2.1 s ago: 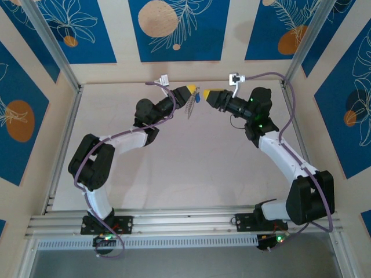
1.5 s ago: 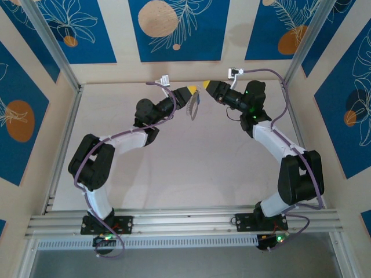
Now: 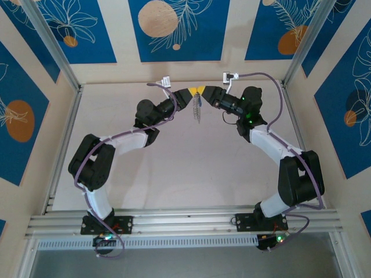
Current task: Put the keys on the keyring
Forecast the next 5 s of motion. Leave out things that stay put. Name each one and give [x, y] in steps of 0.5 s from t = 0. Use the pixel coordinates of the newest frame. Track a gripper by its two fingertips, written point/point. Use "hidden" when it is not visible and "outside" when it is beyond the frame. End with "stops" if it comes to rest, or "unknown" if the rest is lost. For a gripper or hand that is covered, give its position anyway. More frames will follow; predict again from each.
metal keyring holder: [197, 108] [195, 109] [197, 110] [195, 109] [207, 103] [196, 110] [197, 110] [199, 107] [197, 109] stops
key with blue tag: [199, 100] [199, 100] [200, 101] [199, 101] [208, 96] [202, 99] [199, 101] stops
robot's left gripper: [197, 89]/[197, 89] [197, 90]/[197, 90] [198, 91]/[198, 91] [197, 90]/[197, 90] [191, 83]/[191, 83] [195, 93]/[196, 93] [196, 93]/[196, 94] [194, 92]/[194, 93] [193, 92]/[194, 92] [195, 92]/[195, 92] [194, 89]/[195, 89]
robot's right gripper: [198, 88]/[199, 89] [199, 90]/[200, 91] [201, 88]/[201, 89] [202, 87]/[202, 87] [207, 84]/[207, 84] [201, 89]/[201, 89] [199, 89]/[199, 89] [199, 89]/[199, 89] [198, 90]/[198, 90] [197, 90]/[197, 90] [199, 93]/[199, 93]

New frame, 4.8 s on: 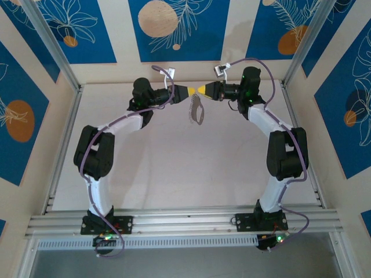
key with blue tag: [197, 101] [205, 104] [201, 103] stops
robot's left gripper: [195, 90]/[195, 90] [190, 84]/[191, 85] [191, 85]/[191, 87] [193, 87]/[193, 90] [197, 92]/[197, 95] [199, 92]/[200, 95] stops
robot's right gripper: [197, 90]/[197, 90] [203, 91]/[203, 91] [201, 89]/[201, 89] [199, 88]/[199, 88] [199, 88]/[199, 88] [198, 89]/[198, 88] [200, 88]/[200, 88] [200, 89]/[200, 89] [203, 89]/[204, 86] [210, 102]/[212, 98] [200, 109]/[203, 104]

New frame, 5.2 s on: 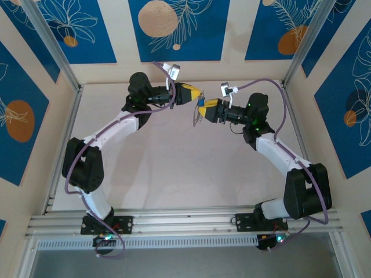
robot's left gripper: [200, 93]/[200, 93] [200, 92]/[200, 93] [200, 92]/[200, 92] [200, 96]/[200, 96] [200, 98]/[200, 98] [200, 98]/[200, 98] [200, 98]/[200, 98] [200, 98]/[200, 98] [200, 99]/[200, 99] [199, 97]/[200, 99] [186, 93]/[187, 96]
robot's right gripper: [199, 108]/[201, 104] [200, 106]/[201, 104] [203, 104]/[203, 104] [206, 104]/[206, 104] [206, 100]/[206, 100] [204, 101]/[204, 100] [203, 105]/[203, 105] [203, 106]/[203, 106] [204, 101]/[204, 101] [204, 100]/[205, 100] [201, 103]/[201, 103]

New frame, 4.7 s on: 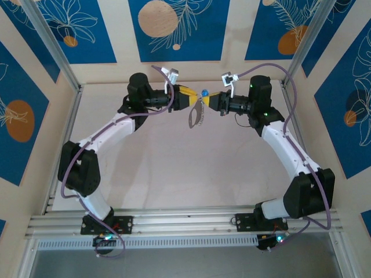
metal keyring holder: [197, 114] [193, 112] [190, 107] [186, 105] [181, 109] [177, 118] [178, 119] stops
key with blue tag: [205, 96] [199, 95] [192, 95] [183, 100] [176, 111] [172, 127] [168, 130] [165, 133] stops
robot's left gripper: [195, 94]/[196, 97] [182, 92]/[184, 95] [176, 93]/[178, 96] [174, 95]/[177, 97] [174, 96]/[177, 99] [174, 98]/[177, 101] [174, 100]/[176, 102] [163, 101]/[170, 108] [127, 118]/[146, 122] [107, 133]/[128, 134] [110, 135]/[129, 137]
robot's right gripper: [204, 99]/[204, 98] [199, 102]/[199, 102] [191, 96]/[191, 96] [182, 103]/[182, 103] [174, 116]/[174, 116] [169, 129]/[170, 129] [159, 143]/[165, 145] [178, 129]/[188, 133] [215, 122]/[227, 128] [236, 127]/[253, 133] [244, 129]/[264, 132]

